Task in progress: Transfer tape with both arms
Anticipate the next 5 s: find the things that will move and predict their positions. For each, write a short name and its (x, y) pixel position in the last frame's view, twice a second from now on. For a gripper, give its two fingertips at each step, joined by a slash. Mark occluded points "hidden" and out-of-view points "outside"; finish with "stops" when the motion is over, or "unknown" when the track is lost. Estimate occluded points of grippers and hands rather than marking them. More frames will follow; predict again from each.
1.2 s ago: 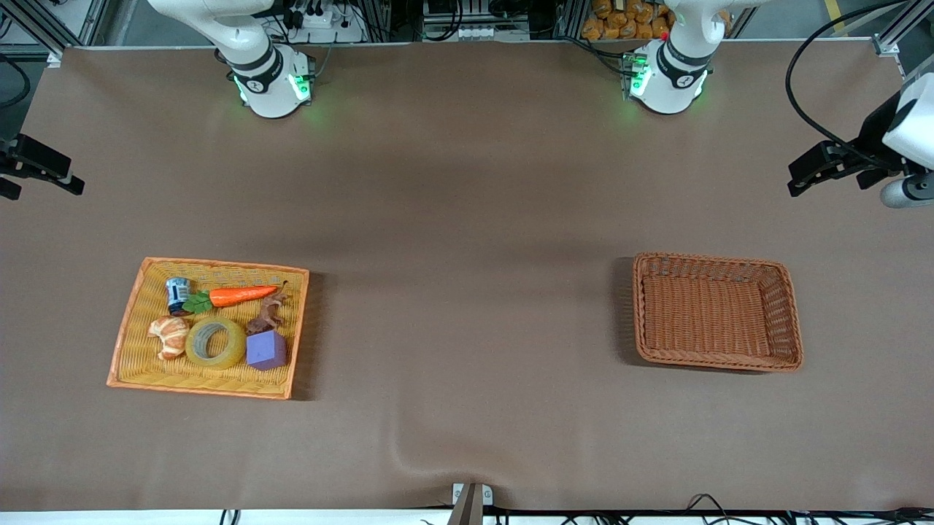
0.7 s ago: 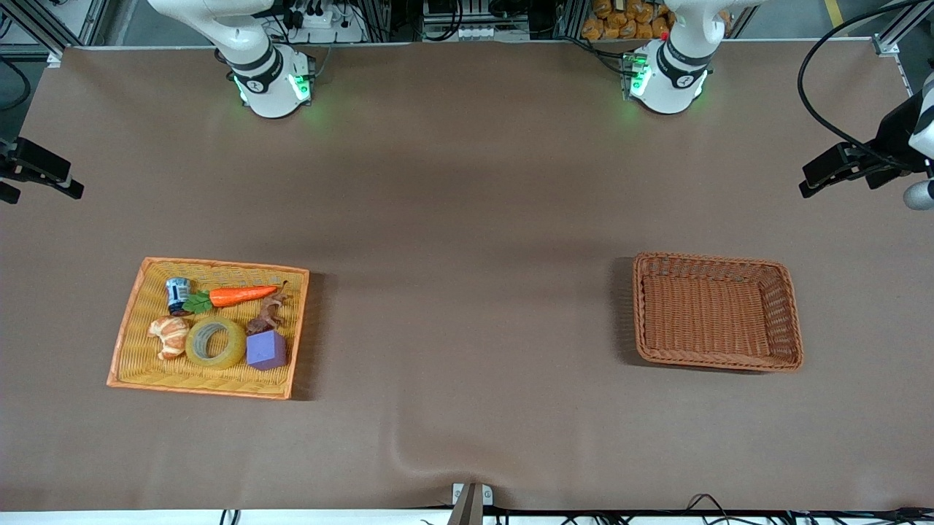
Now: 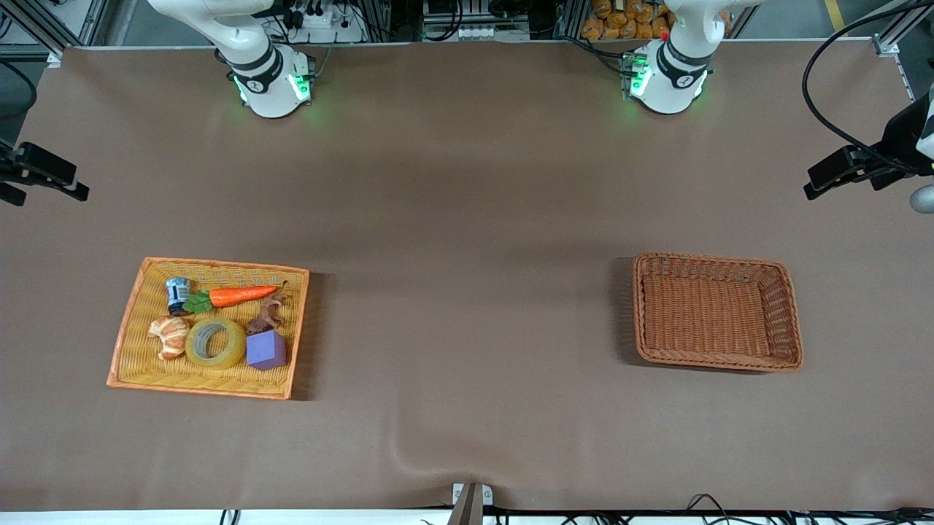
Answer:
yellow tape roll: (216, 343) (216, 343) (216, 343) (216, 343) (216, 343) (220, 336) (264, 305) (451, 259) (509, 264) stops
robot's left gripper: (809, 195)/(870, 186) (810, 194)/(870, 185) (811, 195)/(871, 186) (798, 206)/(856, 198) (786, 232)/(843, 226) (778, 240)/(834, 236) (761, 252)/(817, 249) (719, 280)/(771, 278) (684, 292)/(733, 288) (650, 287)/(698, 284) (552, 273)/(594, 267)
robot's right gripper: (26, 200)/(85, 196) (118, 253)/(171, 245) (203, 327)/(246, 312) (195, 338)/(234, 319) (217, 333)/(236, 324) (223, 323)/(232, 319) (275, 283)/(286, 278) (464, 248)/(474, 247) (519, 265)/(529, 266) (430, 267)/(471, 268) (292, 265)/(343, 260)

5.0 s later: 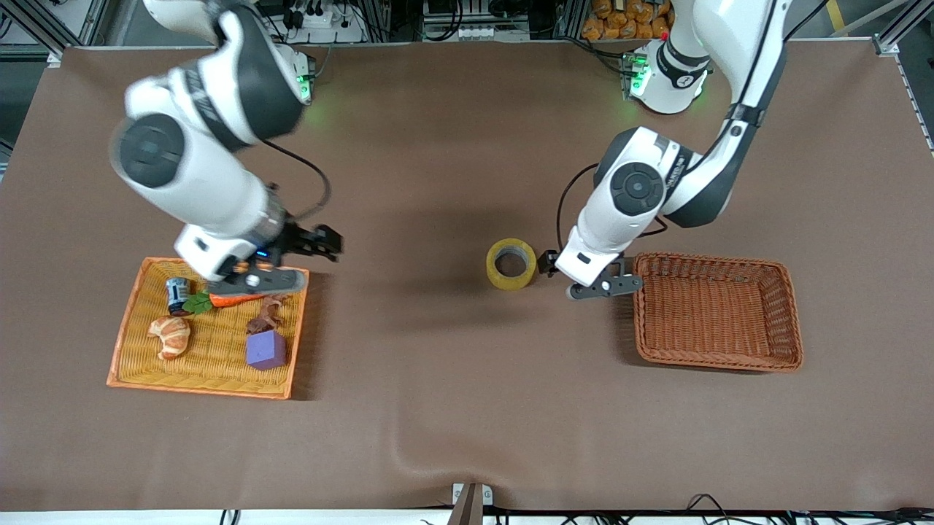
yellow tape roll: (511, 264) (511, 264) (511, 264) (546, 277) (634, 295) (705, 306) stops
robot's left gripper: (550, 272)/(591, 266) (518, 264)/(556, 258) (513, 262)/(541, 258) (532, 276)/(541, 274) (670, 293)/(680, 291) (722, 307)/(733, 305) (743, 324)/(786, 318) (807, 266)/(864, 259) (817, 211)/(881, 204) (813, 194)/(876, 187) (803, 187)/(866, 183)
robot's right gripper: (280, 260)/(331, 256) (177, 223)/(234, 221) (103, 190)/(163, 188) (56, 188)/(115, 190) (30, 183)/(91, 184) (21, 189)/(84, 187) stops

